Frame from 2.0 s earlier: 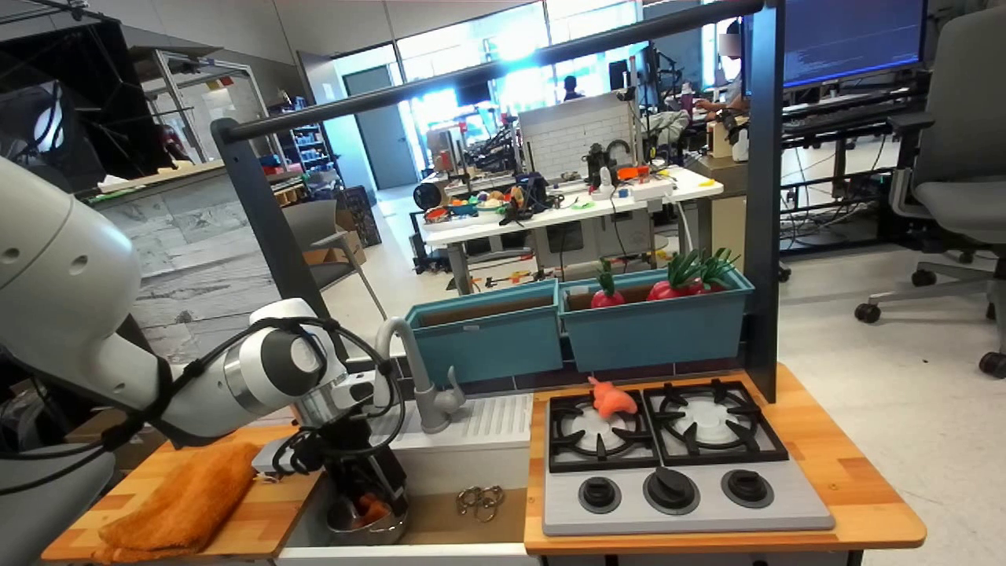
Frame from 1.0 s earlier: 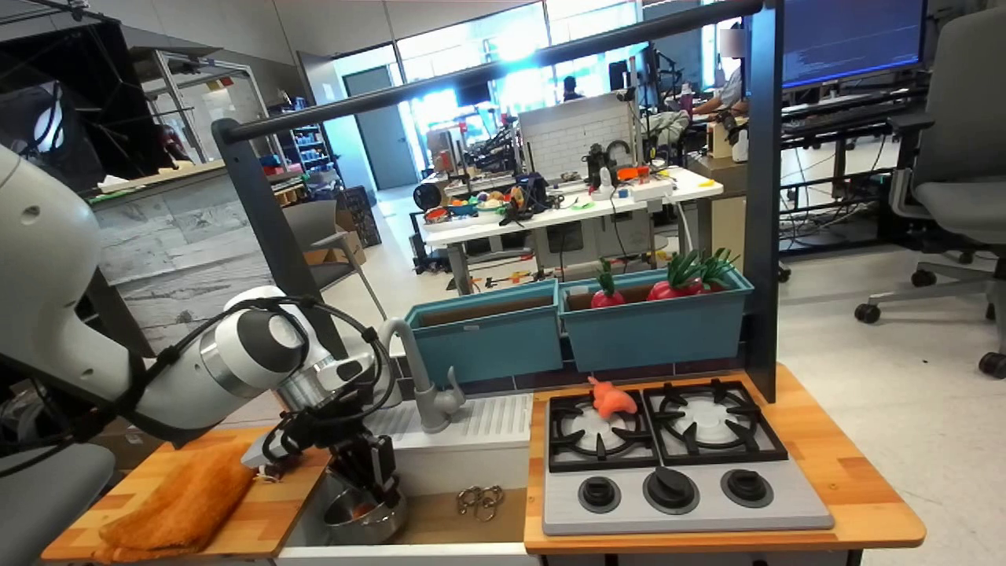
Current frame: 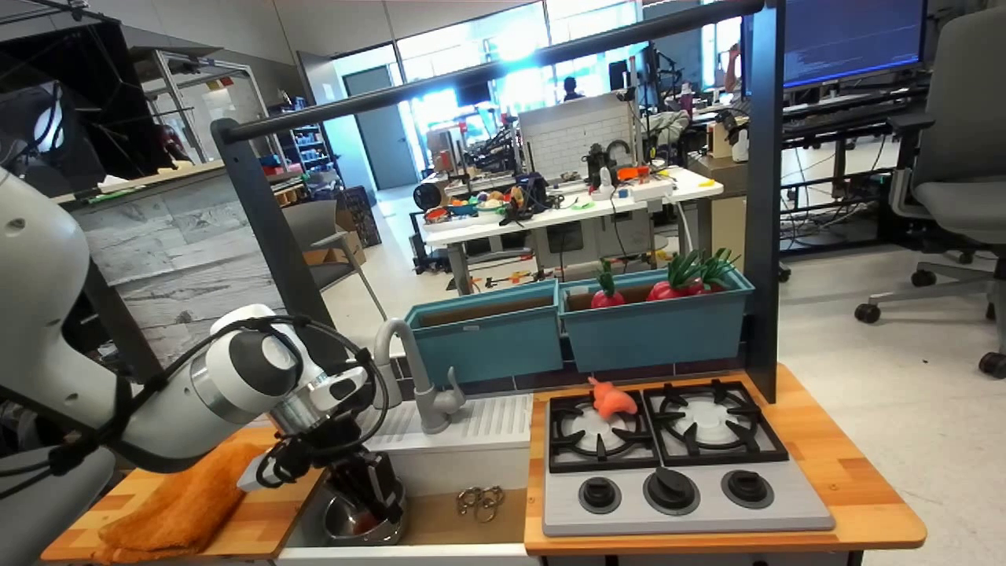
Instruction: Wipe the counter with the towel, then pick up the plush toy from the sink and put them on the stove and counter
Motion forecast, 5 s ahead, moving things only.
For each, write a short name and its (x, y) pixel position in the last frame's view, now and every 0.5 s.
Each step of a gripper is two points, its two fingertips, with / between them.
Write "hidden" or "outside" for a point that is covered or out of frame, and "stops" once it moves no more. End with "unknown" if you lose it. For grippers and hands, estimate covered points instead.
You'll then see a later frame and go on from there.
gripper: (399, 515)/(391, 517) (404, 505)/(376, 512) (385, 470)/(352, 478) (378, 487)/(345, 493) (379, 490)/(344, 495) (379, 492)/(344, 496) (392, 519)/(358, 522) (393, 507)/(359, 510) (395, 484)/(361, 486) (385, 493)/(361, 494) (399, 498)/(364, 499)

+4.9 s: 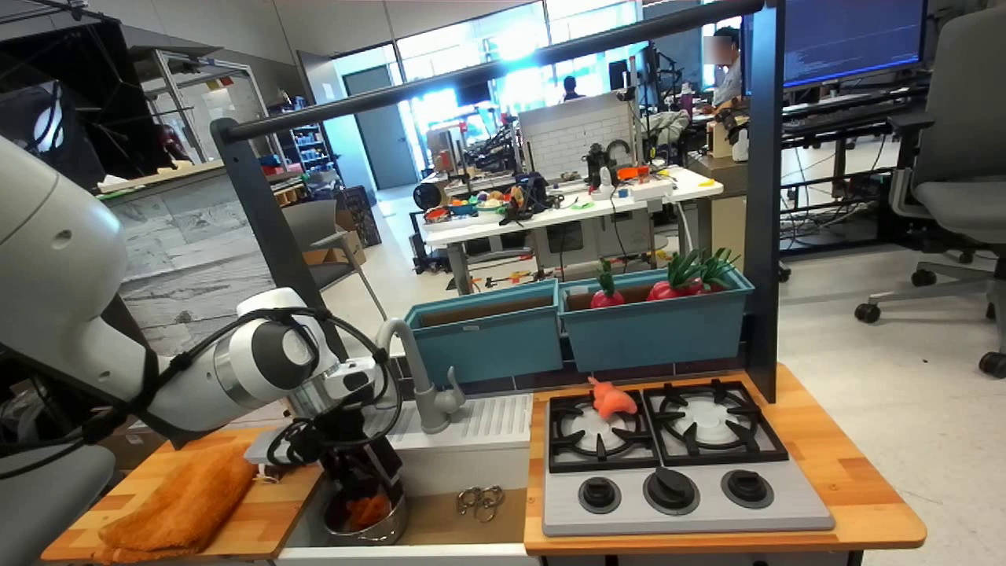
orange-brown plush toy: (368, 511) (370, 513) (371, 513) (373, 511) (374, 509) (366, 498) (336, 469) (309, 424) (339, 384) (419, 354) (499, 323)
gripper: (398, 497)/(363, 498) (400, 501)/(366, 501) (394, 498)/(369, 498) (394, 502)/(375, 502) (380, 499)/(380, 499) (376, 494)/(375, 494) (331, 462)/(330, 462) (304, 414)/(303, 415) (297, 346)/(296, 346) (398, 255)/(397, 255) (501, 278)/(501, 277)

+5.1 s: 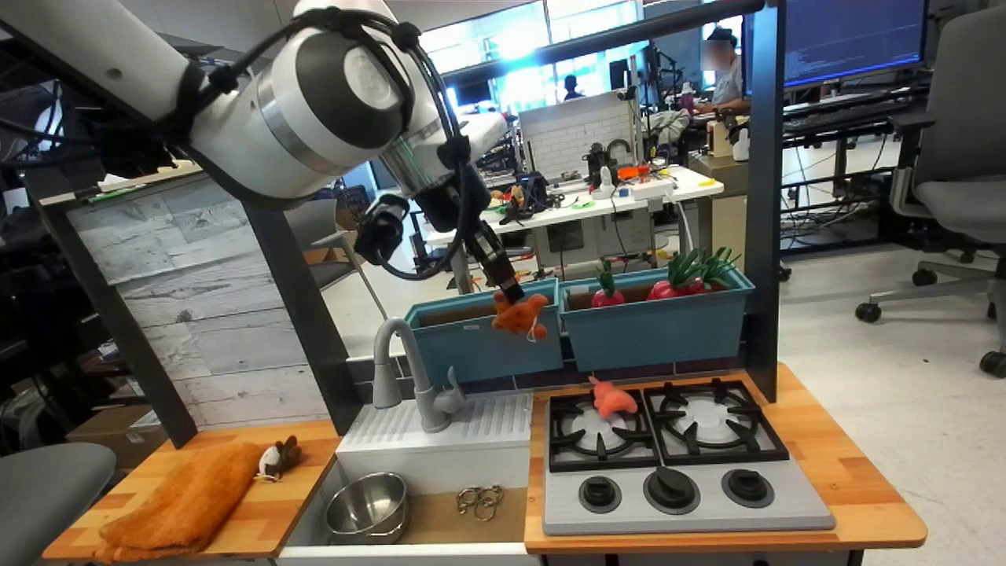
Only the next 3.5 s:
orange-brown plush toy: (520, 314) (567, 337) (615, 359) (617, 401) (635, 466) (638, 476) stops
gripper: (518, 299)/(518, 298) (593, 349)/(593, 349) (625, 344)/(625, 344) (617, 339)/(618, 330) (555, 353)/(558, 325) (440, 348)/(436, 319) (305, 322)/(296, 306) (299, 328)/(290, 312)

